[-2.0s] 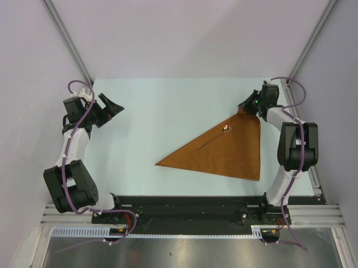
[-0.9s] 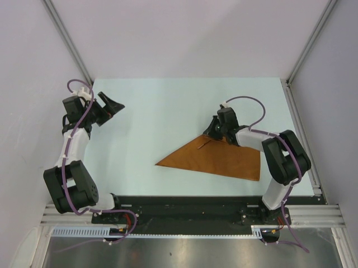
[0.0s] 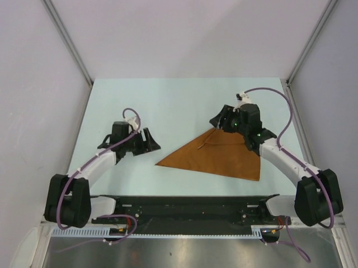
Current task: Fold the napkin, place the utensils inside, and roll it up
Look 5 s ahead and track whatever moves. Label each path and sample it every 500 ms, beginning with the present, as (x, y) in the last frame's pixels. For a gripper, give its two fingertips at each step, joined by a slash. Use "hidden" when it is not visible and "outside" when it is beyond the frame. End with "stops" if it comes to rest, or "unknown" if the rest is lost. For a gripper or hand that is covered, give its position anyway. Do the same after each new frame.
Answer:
orange-brown cloth napkin: (222, 154) (222, 154) (222, 154) (222, 154) (224, 153) (228, 152) (231, 151) stops
robot's left gripper: (149, 150)/(159, 147) (153, 162)/(162, 159) (155, 163)/(161, 162) (158, 162)/(161, 162) (162, 165)/(162, 165) (189, 146)/(189, 146) (223, 129)/(223, 129) (232, 126)/(232, 126) (232, 123)/(232, 123) (229, 123)/(234, 122) (213, 116)/(223, 116)
robot's right gripper: (211, 121)/(219, 122) (218, 124)/(226, 126) (218, 125)/(225, 128) (218, 127)/(225, 130) (219, 128)/(226, 131) (232, 125)/(240, 128) (243, 128)/(250, 132) (245, 130)/(252, 135) (244, 132)/(251, 137) (245, 134)/(252, 138) (245, 138)/(252, 142)

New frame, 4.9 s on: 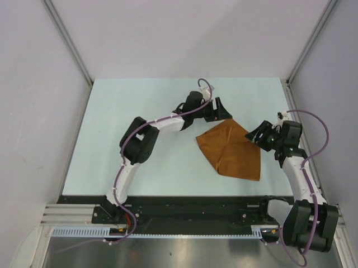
orange-brown cloth napkin: (232, 151) (232, 151) (232, 151) (225, 153) (218, 156) (215, 157) stops
robot's left gripper: (222, 118)/(231, 116) (203, 129)/(215, 132) (200, 136)/(209, 139) (198, 146)/(198, 146) (183, 159)/(185, 159) (169, 155)/(181, 153) (166, 154)/(178, 152) (166, 154)/(178, 152) (176, 148)/(187, 147) (191, 139)/(199, 139) (200, 141)/(200, 141)
robot's right gripper: (246, 136)/(253, 140) (244, 139)/(251, 144) (242, 140)/(249, 144) (235, 141)/(243, 145) (214, 139)/(221, 142) (203, 136)/(211, 137) (205, 136)/(207, 136) (202, 132)/(202, 132) (198, 131)/(204, 131) (213, 116)/(224, 118) (224, 124)/(235, 127)

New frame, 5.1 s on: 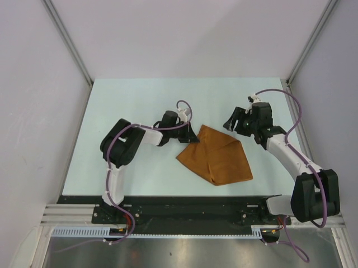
orange-brown cloth napkin: (215, 157) (192, 146) (185, 151) (181, 154) (181, 154) (181, 154) (183, 146) (183, 140) stops
robot's left gripper: (199, 141)/(199, 141) (169, 139)/(169, 139) (153, 152)/(161, 147) (140, 153)/(152, 143) (137, 148)/(148, 139) (137, 148)/(148, 138) (139, 149)/(151, 140) (148, 153)/(160, 146) (150, 148)/(161, 143) (156, 147)/(157, 147) (159, 146)/(159, 146)
robot's right gripper: (224, 126)/(235, 129) (219, 134)/(230, 137) (206, 160)/(215, 163) (195, 173)/(201, 176) (195, 172)/(199, 174) (198, 172)/(198, 172) (207, 161)/(207, 161) (210, 140)/(210, 140) (208, 142)/(213, 143) (206, 142)/(212, 143) (171, 155)/(182, 148)

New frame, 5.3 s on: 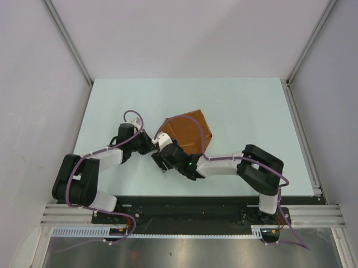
robot's left gripper: (159, 147)/(159, 147) (158, 146)/(158, 146) (158, 146)/(158, 146) (145, 146)/(155, 140) (137, 150)/(149, 145) (147, 153)/(159, 150) (161, 154)/(171, 151) (166, 148)/(174, 145) (163, 147)/(173, 143) (168, 144)/(176, 141) (163, 147)/(172, 143)
robot's right gripper: (160, 161)/(172, 151) (163, 158)/(174, 150) (171, 156)/(172, 156) (168, 159)/(168, 159) (169, 158)/(169, 158) (173, 156)/(173, 156) (173, 156)/(173, 156) (173, 156)/(173, 156) (171, 156)/(173, 156) (174, 153)/(182, 153) (170, 154)/(178, 153)

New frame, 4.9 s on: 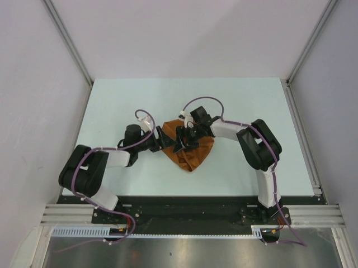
robot's left gripper: (167, 145)/(176, 142) (151, 153)/(161, 148) (141, 151)/(150, 143) (147, 150)/(156, 144) (154, 151)/(160, 147) (157, 150)/(157, 150) (157, 150)/(157, 150) (156, 150)/(156, 150) (156, 149)/(156, 149) (147, 147)/(156, 140) (145, 151)/(154, 146)
robot's right gripper: (173, 153)/(182, 152) (161, 158)/(169, 156) (163, 161)/(171, 159) (162, 160)/(170, 157) (163, 159)/(171, 156) (163, 164)/(173, 156) (160, 162)/(170, 151) (159, 162)/(168, 153) (166, 157)/(167, 156) (167, 158)/(167, 158) (168, 159)/(168, 159)

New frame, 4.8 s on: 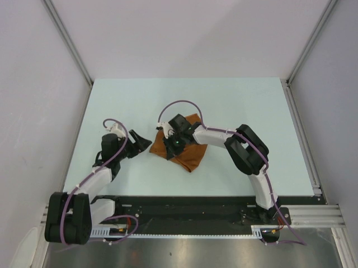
robot's left gripper: (141, 147)/(150, 142) (159, 157)/(167, 153) (165, 149)/(171, 144) (163, 147)/(170, 142) (162, 149)/(169, 145) (162, 151)/(168, 147) (160, 150)/(166, 145) (160, 149)/(165, 145) stops
robot's right gripper: (168, 159)/(168, 159) (168, 159)/(168, 159) (168, 159)/(168, 159) (168, 159)/(168, 159) (167, 160)/(170, 159) (173, 159)/(178, 158) (181, 163)/(186, 161) (181, 174)/(189, 166) (178, 170)/(186, 162) (185, 167)/(186, 165) (188, 157)/(189, 156)

